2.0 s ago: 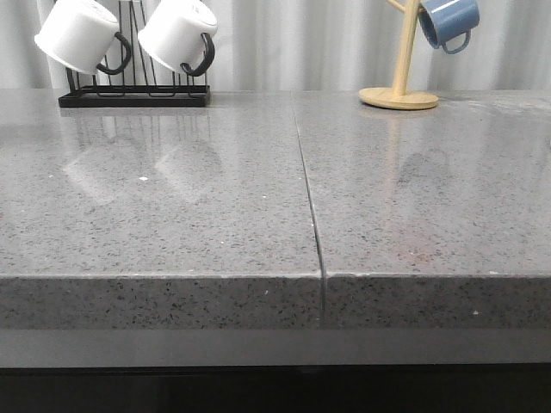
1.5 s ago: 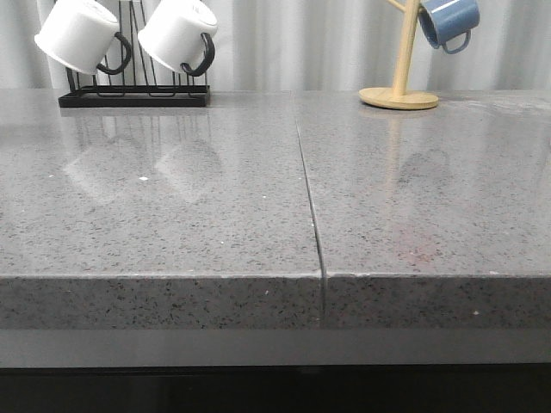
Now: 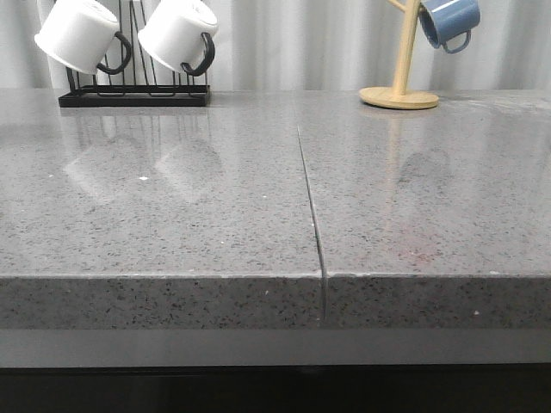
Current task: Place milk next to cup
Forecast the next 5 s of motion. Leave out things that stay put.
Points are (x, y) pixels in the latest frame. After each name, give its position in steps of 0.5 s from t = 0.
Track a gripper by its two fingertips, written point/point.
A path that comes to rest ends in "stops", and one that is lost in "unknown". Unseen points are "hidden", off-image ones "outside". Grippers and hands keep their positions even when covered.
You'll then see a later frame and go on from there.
cream HOME mug: hidden hidden hidden hidden (549, 79) (452, 80) (317, 89) (311, 105) stops
robot's right gripper: outside outside outside outside outside (548, 3)/outside (372, 46)/(375, 46) (363, 61)/(374, 61) (376, 51)/(398, 51) outside outside

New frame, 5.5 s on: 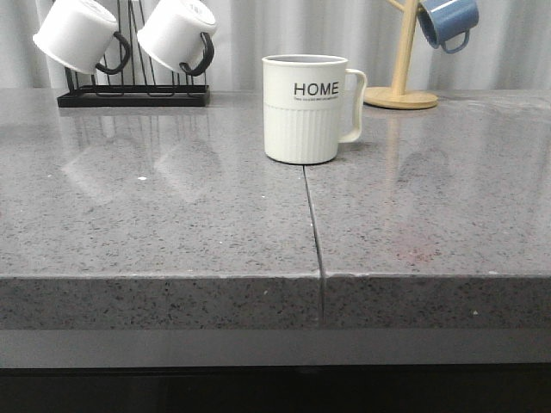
blue and white milk carton: hidden hidden hidden hidden hidden hidden hidden hidden (0, 28) (143, 46) (224, 76)
robot's left gripper: outside outside outside outside outside outside outside outside outside outside (221, 8)/(265, 8)

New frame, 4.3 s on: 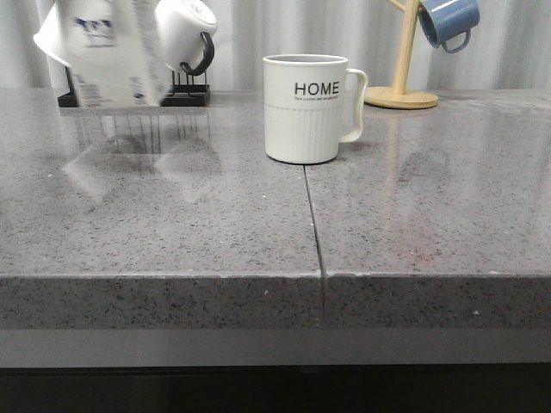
blue and white milk carton: (110, 34) (191, 64) (226, 76) stops
robot's left gripper: outside outside (211, 12)/(277, 12) (153, 3)/(222, 3) outside outside stops

